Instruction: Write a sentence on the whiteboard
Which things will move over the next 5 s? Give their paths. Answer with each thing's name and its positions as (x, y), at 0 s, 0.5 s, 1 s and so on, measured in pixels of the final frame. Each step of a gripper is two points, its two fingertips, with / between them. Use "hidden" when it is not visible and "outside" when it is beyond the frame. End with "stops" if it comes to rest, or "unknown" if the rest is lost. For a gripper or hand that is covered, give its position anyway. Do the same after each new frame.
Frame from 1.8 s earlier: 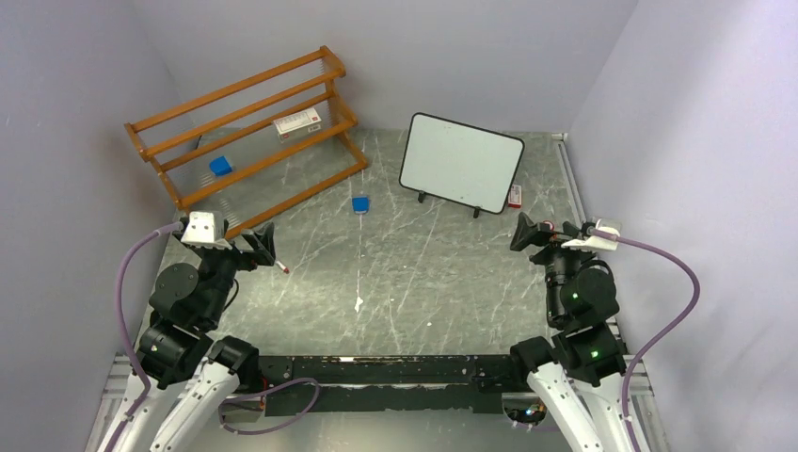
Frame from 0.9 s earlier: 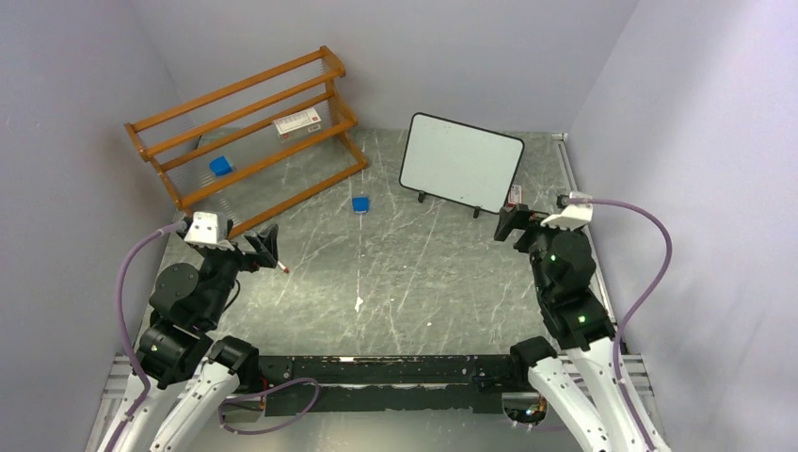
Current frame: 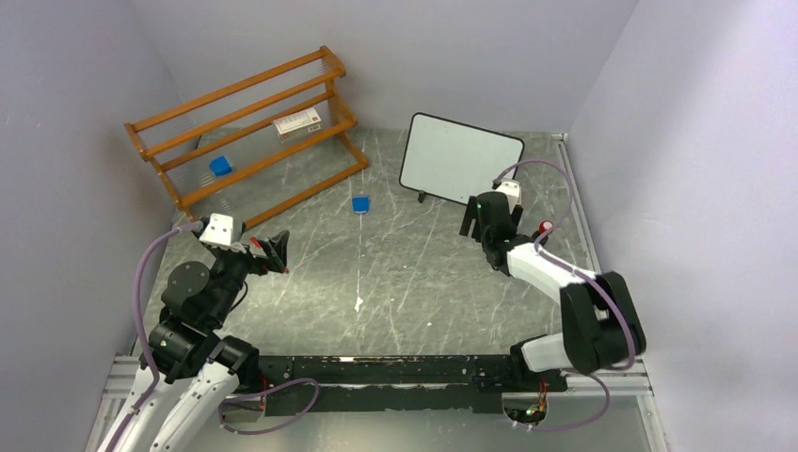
black-framed whiteboard: (461, 162) (461, 162) (461, 162) (462, 162) (448, 177) (428, 199) (418, 215) (408, 231) stops
robot's left gripper: (246, 222)/(286, 230) (249, 222)/(289, 231) (250, 221)/(290, 231) (252, 221)/(292, 232) (252, 221)/(292, 232) (250, 221)/(290, 233) (249, 221)/(289, 233) (250, 221)/(290, 233) (247, 221)/(287, 230) (252, 226)/(292, 229) (256, 241)/(294, 233)
robot's right gripper: (469, 222)/(497, 229) (471, 206)/(483, 209) (474, 205)/(481, 207) (476, 208)/(479, 209) (468, 221)/(471, 221) (447, 248)/(451, 248) (439, 270)/(443, 270) (441, 270)/(452, 270) (449, 260)/(464, 261) (444, 246)/(479, 248) (465, 228)/(502, 233)

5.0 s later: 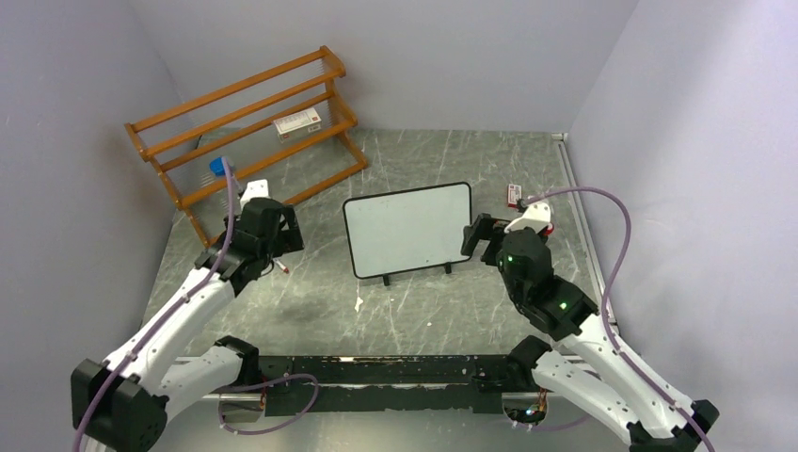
white marker pen: (272, 256) (272, 256) (272, 256) (273, 257) (278, 260) (280, 248) (296, 238) (333, 237) (360, 238) (365, 235) (370, 233)
red marker cap: hidden hidden hidden hidden hidden (271, 225) (285, 218) (322, 216) (348, 218) (352, 216) (356, 214)
robot's left gripper: (255, 242)/(293, 234) (250, 261)/(283, 247) (254, 258)/(278, 248) (262, 254)/(272, 250) (277, 255)/(278, 254) (275, 241)/(276, 240) (286, 229)/(287, 228) (332, 227)/(333, 226) (357, 230)/(358, 229) (360, 228)/(360, 227) (364, 227)/(365, 226)
robot's right gripper: (467, 227)/(505, 233) (479, 223)/(518, 228) (483, 223)/(522, 227) (481, 224)/(519, 227) (470, 228)/(509, 229) (453, 235)/(490, 229) (409, 240)/(439, 227) (367, 247)/(397, 232) (354, 244)/(381, 235) (359, 241)/(370, 238) (364, 238)/(368, 237)

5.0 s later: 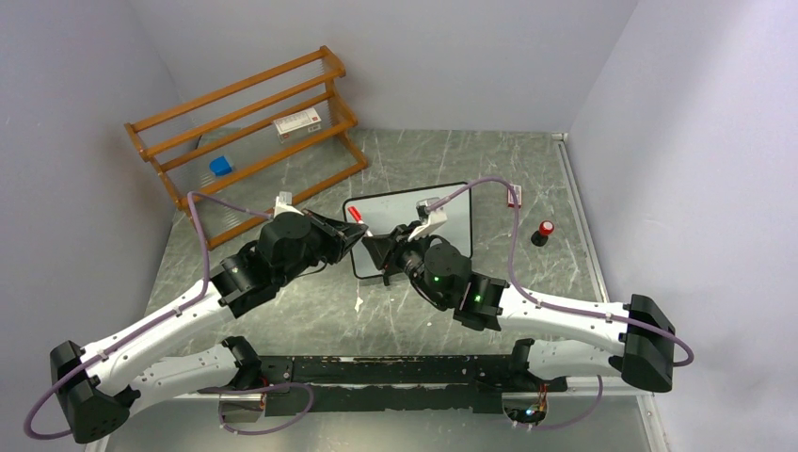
white marker pen: (369, 234) (377, 233) (386, 230) (394, 237) (395, 256) (394, 258) stops
red marker cap: (355, 214) (360, 215) (367, 215) (372, 229) (371, 251) (370, 254) (369, 256) stops
robot's left gripper: (364, 227)/(365, 226) (354, 233)/(359, 223) (325, 214)/(351, 220) (337, 216)/(356, 251) (376, 244)/(377, 280) (374, 240)/(372, 261) (378, 249)/(375, 264) (377, 255)/(376, 261) (375, 259)/(374, 263) stops
robot's right gripper: (363, 238)/(368, 237) (371, 240)/(374, 239) (387, 232)/(390, 231) (395, 247)/(397, 244) (398, 260)/(400, 257) (400, 262)/(401, 258) (398, 264)/(399, 260) (396, 262)/(397, 258) (387, 267)/(390, 257) stops

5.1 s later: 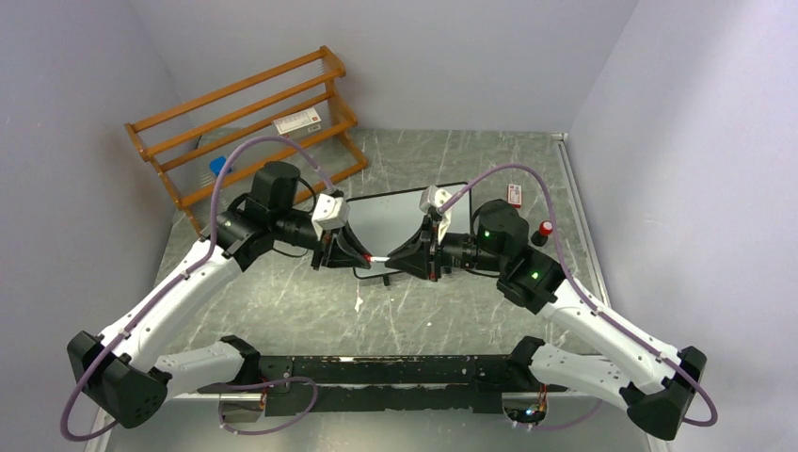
white marker pen: (388, 260) (400, 257) (414, 246) (424, 241) (426, 238) (425, 238) (422, 240) (418, 238) (416, 237) (413, 238) (408, 240)
red marker cap: (364, 258) (348, 246) hidden hidden hidden hidden (311, 265) stops
robot's left gripper: (370, 259)/(369, 263) (352, 245)/(352, 249) (319, 234)/(322, 235) (307, 245)/(310, 245) (308, 254)/(311, 254) (303, 257)/(314, 255) (281, 223)/(316, 221) (278, 206)/(314, 215) (297, 200)/(330, 214) (323, 195)/(346, 208) (350, 198)/(358, 206)
robot's right gripper: (386, 261)/(387, 258) (403, 261)/(403, 258) (416, 247)/(418, 244) (426, 241)/(428, 238) (426, 240)/(429, 238) (426, 239)/(429, 237) (422, 241)/(424, 238) (417, 237)/(419, 235) (414, 237)/(416, 235) (412, 238)/(415, 236) (402, 243)/(405, 241)

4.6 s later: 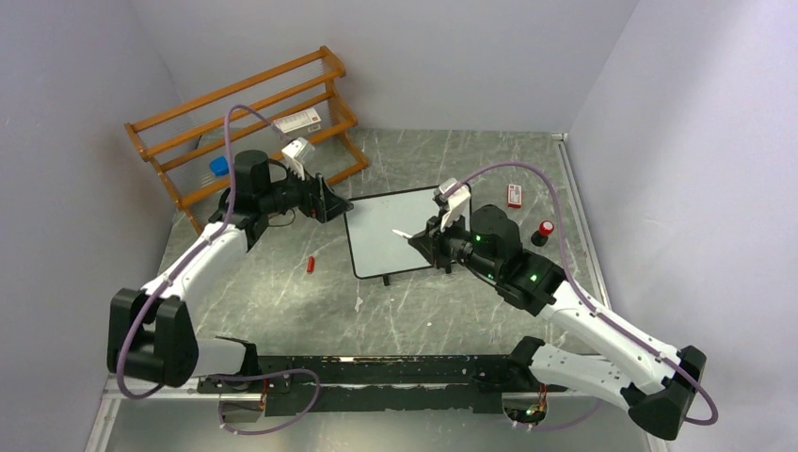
white marker pen: (413, 238) (406, 241) (399, 243) (383, 248) (366, 253) hidden hidden hidden hidden hidden hidden
robot's left gripper: (334, 192)/(351, 205) (353, 201)/(359, 208) (358, 210)/(358, 210) (353, 219)/(353, 220) stops
robot's right gripper: (410, 239)/(413, 237) (403, 242)/(405, 240) (397, 243)/(399, 241) (383, 244)/(386, 242) (368, 249)/(371, 247) (358, 238)/(361, 236) (357, 241)/(360, 239) (356, 239)/(359, 237) (355, 240)/(358, 238) (358, 242)/(361, 240) (362, 243)/(365, 242)

